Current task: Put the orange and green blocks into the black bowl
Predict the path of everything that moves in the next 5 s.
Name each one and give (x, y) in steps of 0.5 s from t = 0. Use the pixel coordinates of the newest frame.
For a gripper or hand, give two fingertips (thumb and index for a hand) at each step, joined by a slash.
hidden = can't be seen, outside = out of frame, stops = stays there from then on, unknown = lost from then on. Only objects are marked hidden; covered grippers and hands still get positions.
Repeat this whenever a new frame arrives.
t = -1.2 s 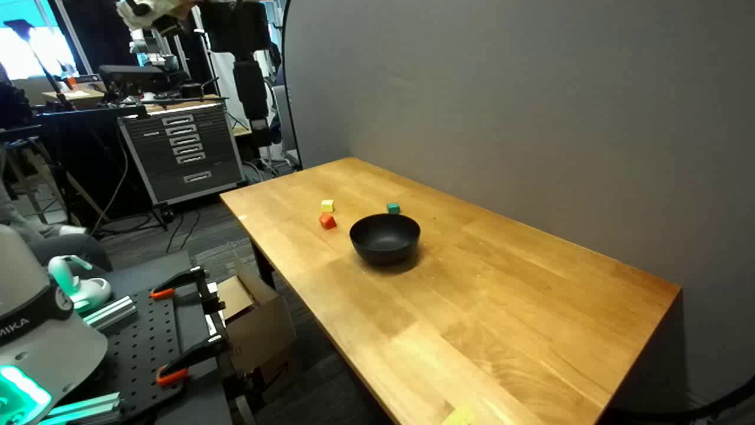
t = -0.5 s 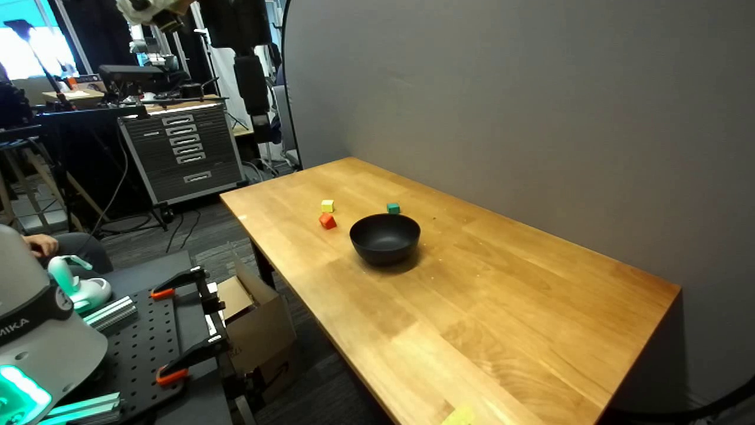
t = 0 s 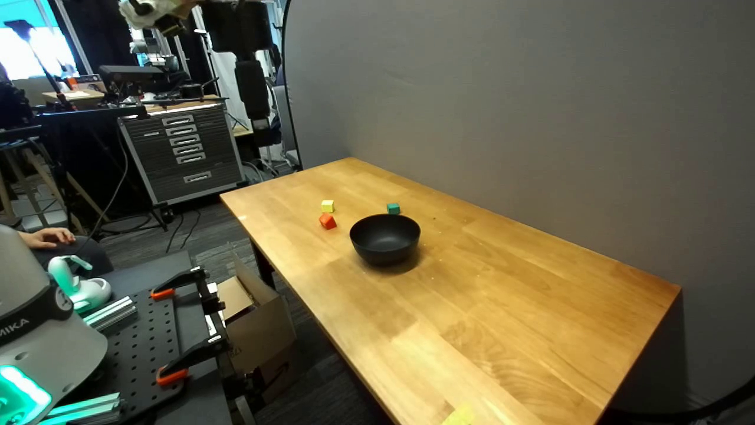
orange block: (328, 221) (328, 221) (328, 221) (328, 221) (328, 221) (328, 220) (326, 216) (331, 216) (349, 217) (379, 219) (381, 241)
gripper: (267, 145)/(262, 131) (304, 177)/(288, 165) (332, 203)/(311, 192) (342, 220)/(321, 209) (342, 224)/(323, 211) (337, 230)/(319, 216) (337, 229)/(319, 216) (333, 227)/(325, 220) (354, 218)/(346, 213) (386, 199)/(377, 197) (382, 202)/(363, 195)

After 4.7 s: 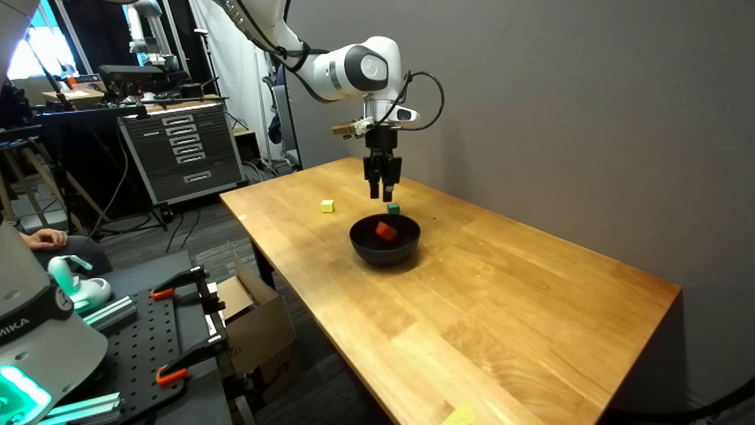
orange block: (386, 231) (380, 243) stops
green block: (393, 209) (393, 209) (393, 209) (393, 209) (393, 209) (394, 209) (398, 209) (403, 190) (413, 181) (405, 193) (399, 224)
human hand on the left: outside outside (29, 143)/(44, 139) (41, 142)/(58, 138) (49, 144)/(65, 141) (42, 146)/(58, 143) outside outside outside outside outside
gripper: (388, 201)/(376, 199) (377, 200)/(358, 191) (382, 211)/(361, 200) (399, 216)/(379, 206) (408, 209)/(388, 201) (405, 215)/(391, 209) (405, 216)/(397, 213) (414, 193)/(405, 193) (425, 182)/(416, 183) (418, 200)/(410, 198) (402, 212)/(396, 207)

